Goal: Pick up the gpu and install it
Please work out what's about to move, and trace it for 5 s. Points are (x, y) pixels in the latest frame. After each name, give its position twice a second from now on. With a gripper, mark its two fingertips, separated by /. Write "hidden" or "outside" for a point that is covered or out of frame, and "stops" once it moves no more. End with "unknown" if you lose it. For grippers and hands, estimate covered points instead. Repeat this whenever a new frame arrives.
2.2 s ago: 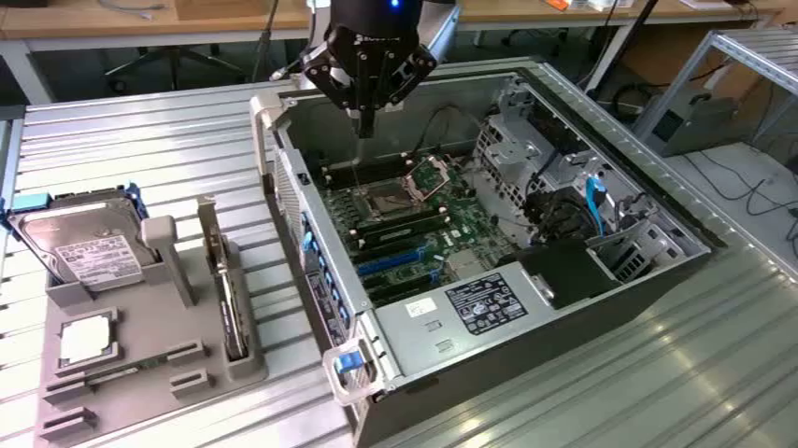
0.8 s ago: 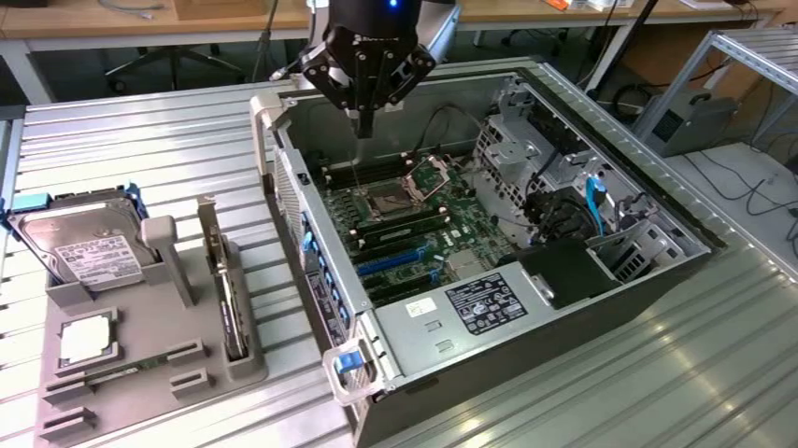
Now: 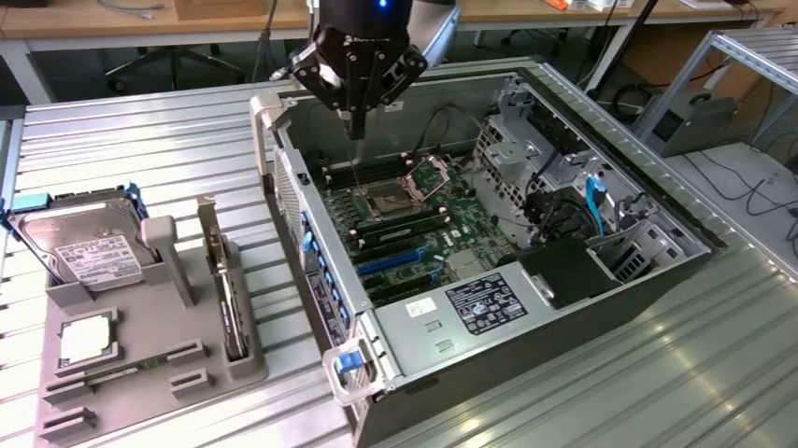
black two-finger robot gripper: (353, 138)/(360, 138) (345, 140)/(353, 140) (338, 141)/(346, 141) (324, 143)/(333, 143) (303, 147)/(312, 147) (282, 151)/(291, 150) (260, 155)/(270, 154) (240, 159)/(250, 157) (224, 162)/(234, 161) (209, 165)/(219, 164) (193, 168)/(203, 167)

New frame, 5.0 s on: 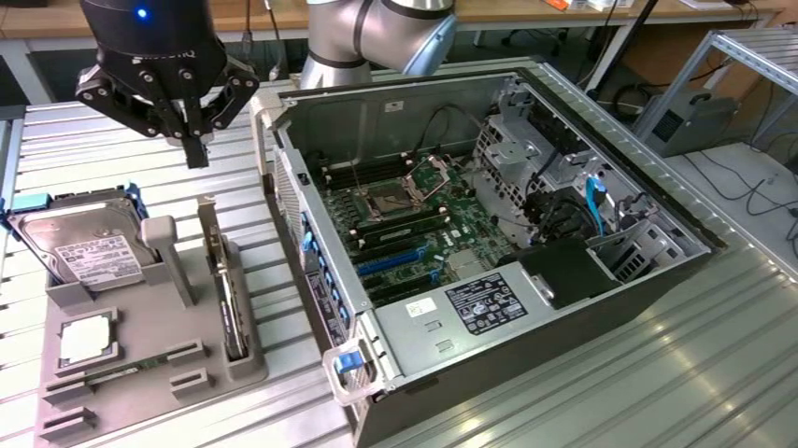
black two-finger robot gripper: (193, 168)/(203, 167) (193, 170)/(203, 168) (192, 171)/(203, 170) (192, 173)/(203, 172) (192, 182)/(203, 180) (192, 190)/(203, 188) (191, 199)/(202, 197) (188, 209)/(200, 207) (185, 219)/(197, 218) (185, 227)/(196, 224) (183, 228)/(196, 227)

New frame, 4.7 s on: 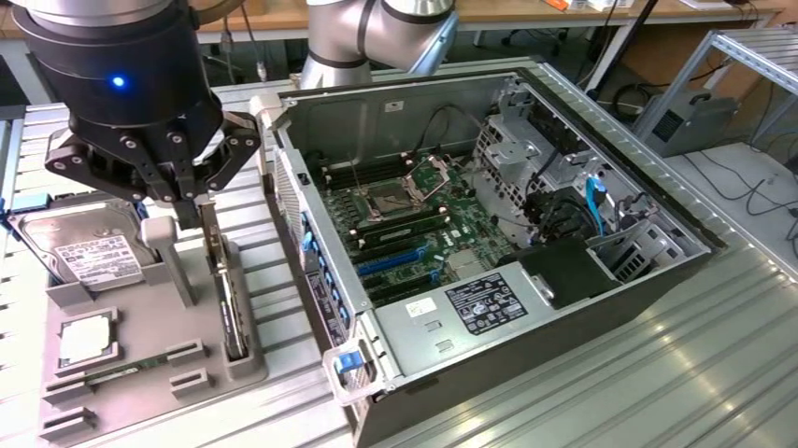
black two-finger robot gripper: (183, 228)/(196, 227) (183, 228)/(196, 227) (183, 228)/(196, 227) (178, 230)/(203, 226) (173, 231)/(209, 224) (168, 231)/(214, 223) (170, 235)/(216, 227) (171, 243)/(217, 235) (173, 249)/(219, 240) (176, 254)/(219, 245) (181, 264)/(224, 255)

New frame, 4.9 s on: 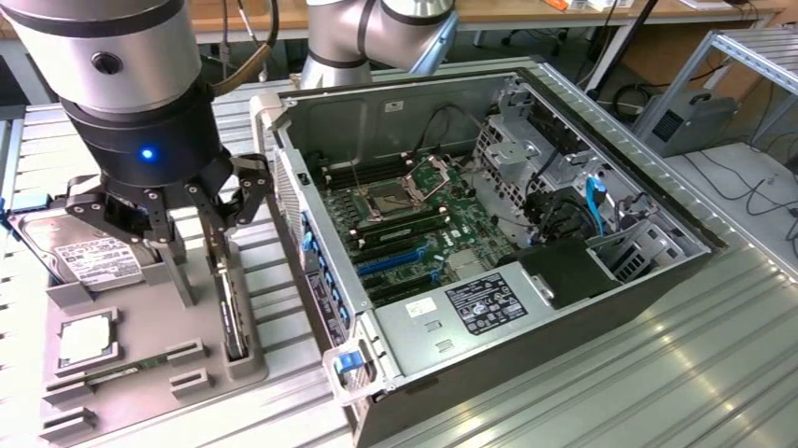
black two-finger robot gripper: (181, 263)/(223, 254) (183, 268)/(225, 259) (185, 273)/(226, 264) (188, 280)/(228, 271) (191, 284)/(231, 275) (193, 288)/(232, 280) (195, 291)/(234, 283) (197, 293)/(236, 285) (199, 294)/(238, 286) stops

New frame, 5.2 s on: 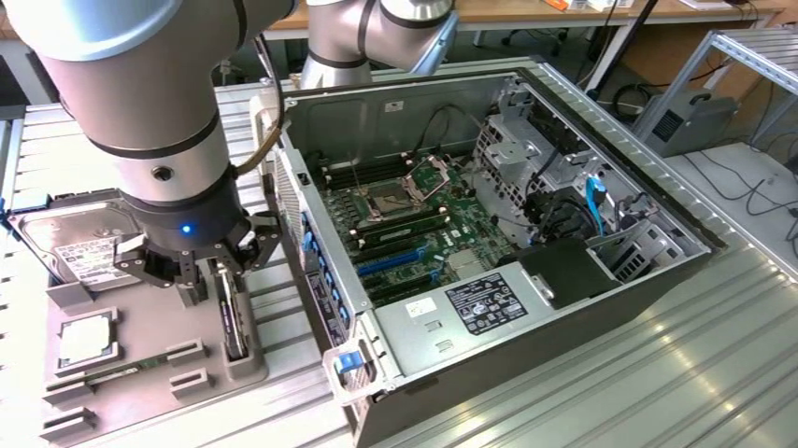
black two-finger robot gripper: (202, 299)/(241, 290) (204, 304)/(242, 295) (206, 308)/(243, 299) stops

